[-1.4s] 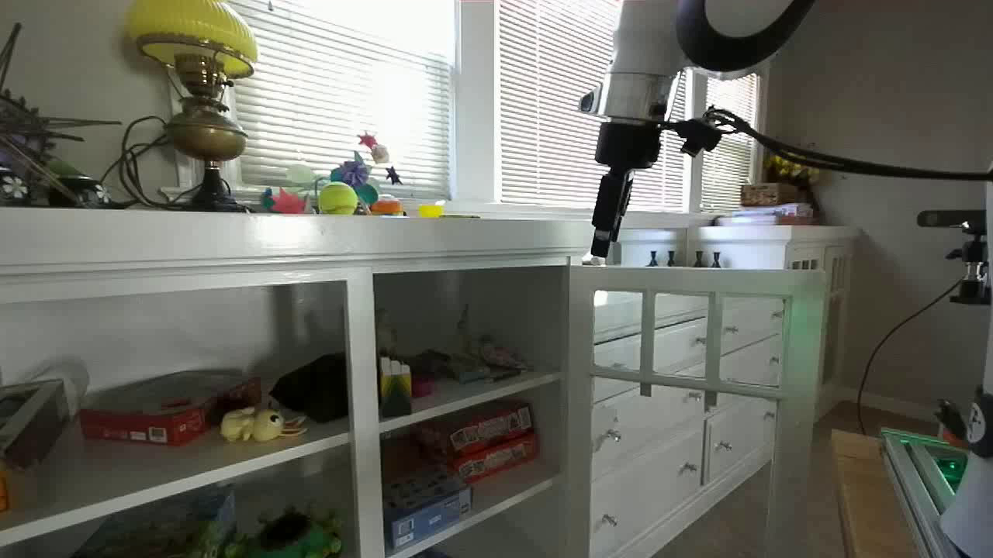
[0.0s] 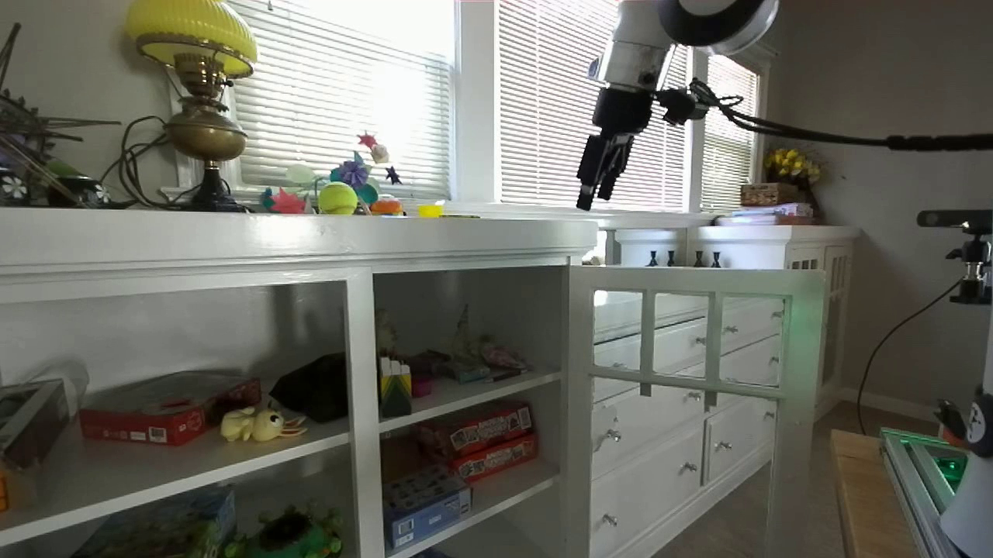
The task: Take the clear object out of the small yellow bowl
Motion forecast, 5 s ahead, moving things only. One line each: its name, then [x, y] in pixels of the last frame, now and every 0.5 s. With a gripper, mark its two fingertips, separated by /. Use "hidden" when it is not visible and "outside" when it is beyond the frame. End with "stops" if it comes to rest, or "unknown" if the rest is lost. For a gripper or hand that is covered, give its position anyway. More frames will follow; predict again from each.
gripper: [602, 199]/[583, 209] [588, 156]/[563, 158] [588, 162]/[563, 164] [560, 149]/[531, 143] [519, 145]/[489, 138] [500, 156]/[469, 147] [490, 171]/[458, 163] [488, 184]/[457, 176] [473, 185]/[441, 173] [457, 197]/[431, 186] [443, 202]/[433, 198]

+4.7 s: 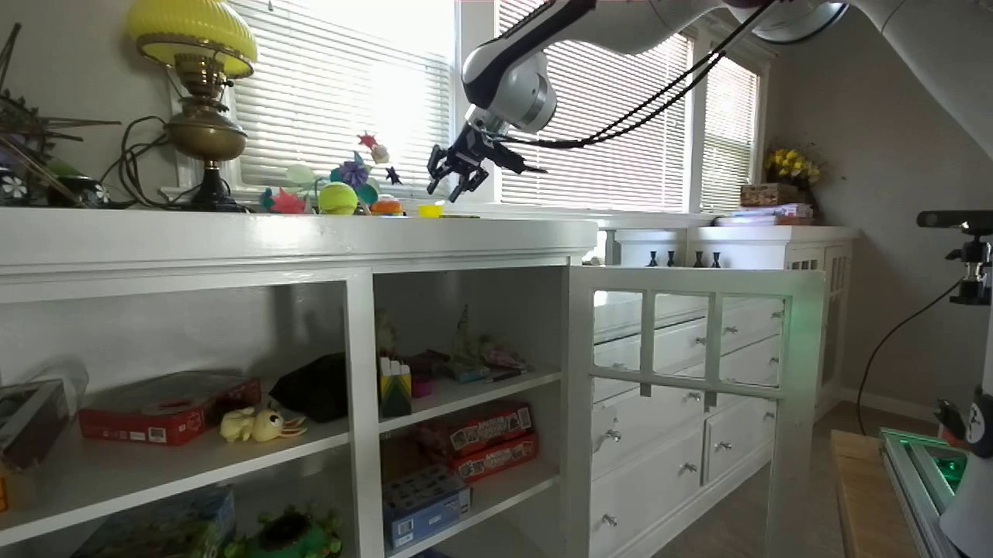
small clear plastic object: [434, 206] [434, 206] [433, 203] [431, 194] [430, 184] [458, 187] [455, 198] [445, 206] stops
gripper: [452, 200]/[432, 192] [438, 201]/[432, 199] [437, 205]/[425, 200] [429, 197]/[427, 196] [428, 178]/[426, 177] [460, 179]/[458, 178] [456, 190]/[454, 189] [450, 200]/[438, 193] [484, 195]/[456, 185] [479, 169]/[444, 159] [478, 163]/[442, 153]

